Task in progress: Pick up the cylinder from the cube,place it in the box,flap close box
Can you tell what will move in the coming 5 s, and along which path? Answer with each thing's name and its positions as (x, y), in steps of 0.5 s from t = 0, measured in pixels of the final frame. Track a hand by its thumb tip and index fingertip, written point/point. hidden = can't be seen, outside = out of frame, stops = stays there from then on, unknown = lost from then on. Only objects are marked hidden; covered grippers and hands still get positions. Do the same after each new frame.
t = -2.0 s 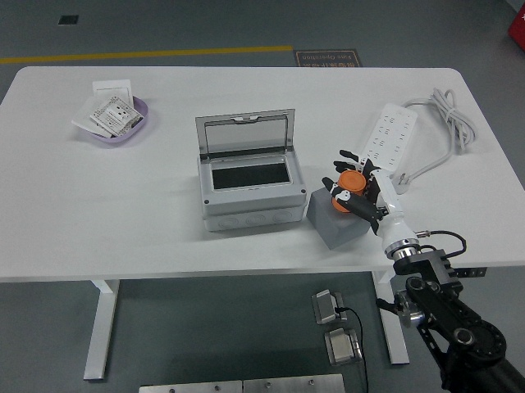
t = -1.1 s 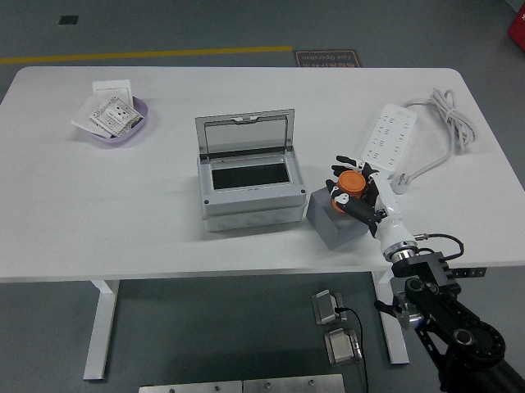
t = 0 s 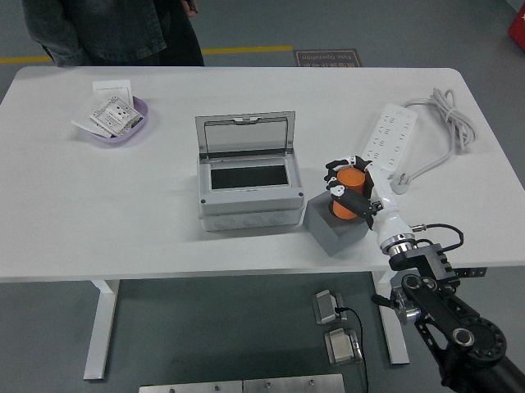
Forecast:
orange cylinder: (348, 193) (347, 178) (315, 154) (277, 161) (262, 163) (262, 165) (264, 169) (264, 173) (267, 182) (266, 181) (264, 179)
black and white robot hand: (331, 179)/(326, 166) (326, 166)/(322, 152) (287, 150)/(281, 138) (250, 161)/(244, 150) (235, 166)/(228, 158) (238, 170)/(231, 163) (240, 175)/(233, 163) (229, 168)/(227, 150) (220, 169)/(227, 148) stops
human hand on the left: outside (134, 59)/(133, 63) (162, 45)/(163, 51) (156, 63)/(149, 68) stops
human hand on the right: (186, 8)/(190, 16) (267, 54)/(270, 63) (237, 118)/(239, 141) (238, 120)/(238, 147) stops

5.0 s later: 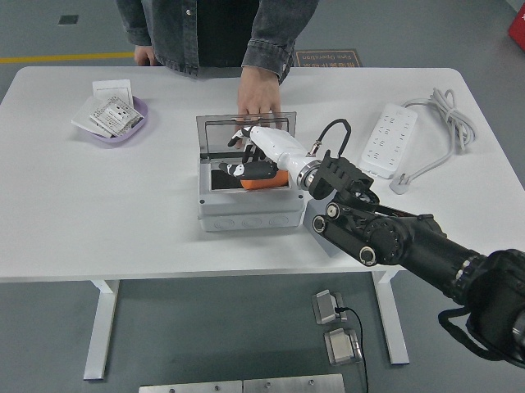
transparent hinged box lid: (247, 135) (247, 135) (247, 136) (247, 136) (247, 136) (247, 136) (246, 142) (247, 149) (248, 162) (250, 172) (250, 172)
black and white robot hand: (221, 165)/(229, 145) (213, 168)/(223, 146) (216, 155)/(228, 129) (227, 117)/(241, 93) (236, 113)/(251, 93) (240, 120)/(253, 98) (233, 137)/(245, 115) (228, 156)/(238, 127) (232, 166)/(241, 138) (271, 155)/(279, 130) (350, 124)/(358, 103)
human hand on the left: (153, 64)/(147, 70) (153, 64)/(147, 70) (153, 64)/(147, 70) (153, 64)/(147, 70) (153, 64)/(147, 70) (153, 64)/(147, 70) (153, 64)/(147, 69) (159, 60)/(154, 65) (154, 33)/(153, 38) (132, 29)/(133, 35) outside
human hand on the right: (240, 120)/(238, 148) (240, 120)/(238, 148) (240, 120)/(238, 148) (239, 120)/(238, 148) (239, 120)/(238, 148) (238, 120)/(238, 148) (239, 121)/(238, 147) (240, 122)/(237, 147) (237, 121)/(241, 138) (235, 116)/(247, 124) outside

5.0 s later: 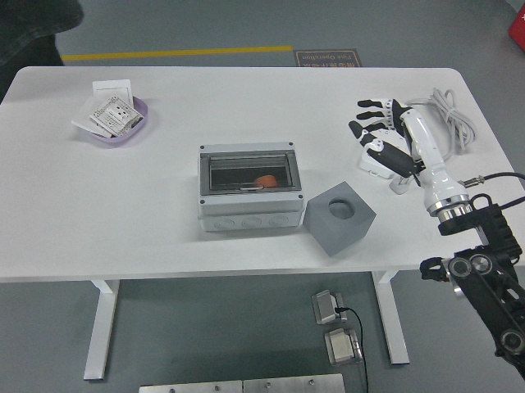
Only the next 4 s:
black and white robot hand: (350, 124)/(358, 103) (487, 130)/(508, 106) outside outside outside outside outside outside (506, 123)/(509, 90)

